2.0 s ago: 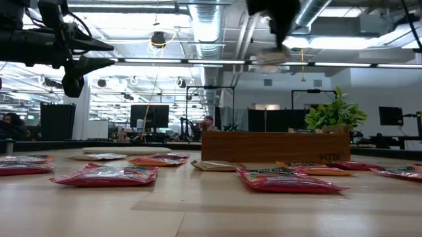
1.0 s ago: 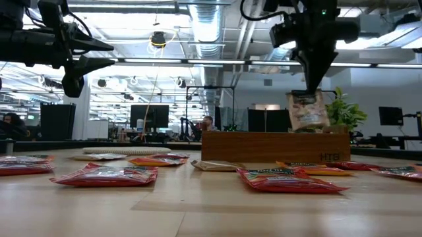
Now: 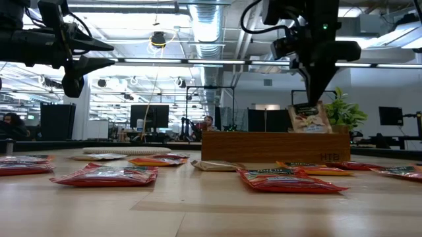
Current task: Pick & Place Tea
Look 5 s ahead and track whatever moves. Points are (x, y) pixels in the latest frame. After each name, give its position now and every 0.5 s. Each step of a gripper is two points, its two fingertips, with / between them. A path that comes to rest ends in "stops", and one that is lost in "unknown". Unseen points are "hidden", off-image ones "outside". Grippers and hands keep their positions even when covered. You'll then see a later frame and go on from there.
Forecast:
tan tea packet: (310, 121) (309, 121) (308, 136) (307, 144) stops
robot's left gripper: (115, 60)/(114, 49) (115, 60)/(114, 49) (115, 60)/(114, 49) (115, 60)/(114, 49) (119, 63)/(119, 52) (122, 90)/(123, 82) (100, 135)/(99, 133) (112, 135)/(110, 133) (120, 145)/(116, 147) (117, 152)/(112, 153) (113, 165)/(109, 166)
robot's right gripper: (311, 105)/(311, 105) (310, 105)/(310, 105) (311, 105)/(309, 104) (323, 94)/(320, 94) (329, 69)/(330, 72) (329, 55)/(330, 60) (328, 54)/(329, 59) (327, 51)/(328, 57) stops

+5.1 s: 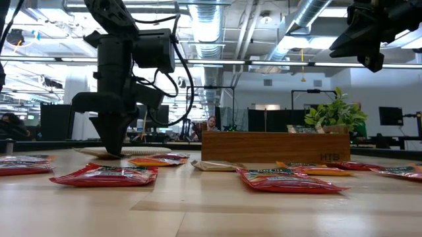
tan tea packet: (102, 153) (126, 137) (183, 70) (236, 47) (257, 48) (256, 50) (254, 51) (253, 52) (253, 53) (265, 57) (295, 68)
robot's left gripper: (112, 165)/(111, 166) (135, 134)/(135, 134) (185, 60)/(185, 60) (237, 40)/(237, 40) (254, 38)/(254, 38) (251, 40)/(251, 40) (251, 40)/(251, 40) (251, 40)/(251, 40) (250, 40)/(251, 40) (229, 46)/(231, 49) (199, 79)/(200, 79)
robot's right gripper: (329, 50)/(330, 56) (329, 50)/(330, 56) (321, 41)/(321, 47) (281, 28)/(281, 41) (260, 29)/(262, 42) (251, 34)/(253, 44) (252, 39)/(252, 39) (253, 41)/(253, 41) (254, 45)/(254, 45) (269, 49)/(269, 49) (295, 55)/(295, 55)

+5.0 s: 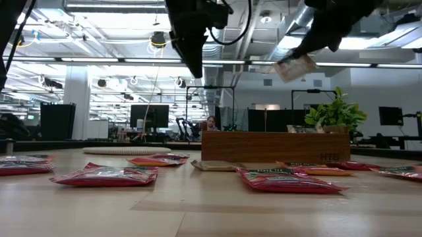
tan tea packet: (295, 68) (300, 85) (306, 103) (308, 121) (302, 129) (302, 129) (302, 132) (301, 138) stops
robot's left gripper: (199, 79)/(200, 79) (197, 88)/(198, 87) (213, 75)/(216, 73) (181, 67)/(184, 62) (167, 60)/(170, 54) (167, 60)/(169, 54) (167, 60)/(170, 54) (167, 60)/(170, 54) (167, 59)/(170, 53) (165, 54)/(167, 45) (186, 70)/(187, 61)
robot's right gripper: (295, 55)/(295, 55) (308, 86)/(308, 86) (307, 93)/(307, 93) (305, 103)/(305, 103) (298, 110)/(298, 110) (298, 109)/(298, 109) (298, 109)/(298, 109) (298, 110)/(299, 109) (294, 98)/(296, 97) (322, 84)/(322, 84) (347, 58)/(347, 58)

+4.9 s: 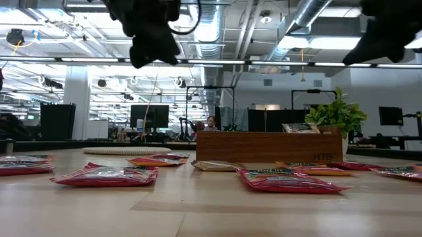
robot's left gripper: (180, 64)/(182, 55) (207, 83)/(207, 75) (228, 99)/(228, 92) (215, 116)/(215, 112) (220, 134)/(222, 133) (221, 136)/(223, 135) (218, 160)/(219, 161) (220, 169)/(221, 169) (231, 146)/(231, 146) (229, 140)/(230, 139) (214, 155)/(217, 155)
robot's right gripper: (344, 63)/(344, 63) (358, 50)/(358, 50) (357, 47)/(357, 47) (343, 60)/(343, 60) (346, 38)/(346, 38) (348, 36)/(348, 36) (348, 35)/(348, 35) (348, 35)/(348, 35) (348, 35)/(348, 35) (351, 33)/(351, 33) (351, 32)/(351, 32)

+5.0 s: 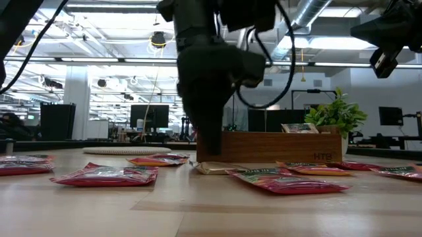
tan tea packet: (220, 168) (216, 165) (215, 163) (239, 118) (269, 61) (280, 43) (272, 49) (269, 53) (270, 53) (273, 52) (275, 53)
robot's left gripper: (214, 155)/(217, 155) (204, 168)/(206, 169) (206, 170)/(206, 170) (215, 110)/(215, 110) (274, 29)/(274, 28) (270, 40)/(270, 40) (265, 44)/(265, 44) (262, 46)/(262, 46) (262, 46)/(262, 46) (266, 43)/(266, 43) (267, 42)/(267, 42)
robot's right gripper: (351, 32)/(351, 32) (351, 32)/(351, 32) (351, 32)/(351, 32) (351, 32)/(351, 32) (351, 22)/(351, 22) (325, 13)/(324, 17) (289, 31)/(290, 45) (276, 39)/(279, 51) (273, 40)/(275, 50) (271, 41)/(272, 49) (271, 44)/(271, 44)

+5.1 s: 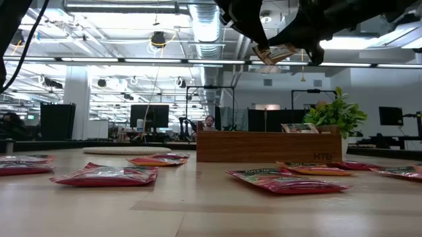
tan tea packet: (276, 53) (276, 53) (276, 59) (299, 77) (317, 93) (301, 93) (305, 106) (302, 114) (301, 115) (300, 122) (304, 128)
robot's left gripper: (267, 42)/(267, 42) (266, 42)/(266, 42) (261, 45)/(264, 46) (200, 78)/(202, 81) (196, 90)/(198, 93) (195, 89)/(198, 92) (196, 89)/(198, 92) (198, 89)/(201, 92) stops
robot's right gripper: (271, 44)/(271, 44) (271, 45)/(271, 45) (272, 47)/(272, 47) (289, 64)/(289, 64) (313, 81)/(313, 81) (297, 84)/(297, 84) (300, 93)/(300, 93) (297, 103)/(297, 103) (295, 104)/(295, 104) stops

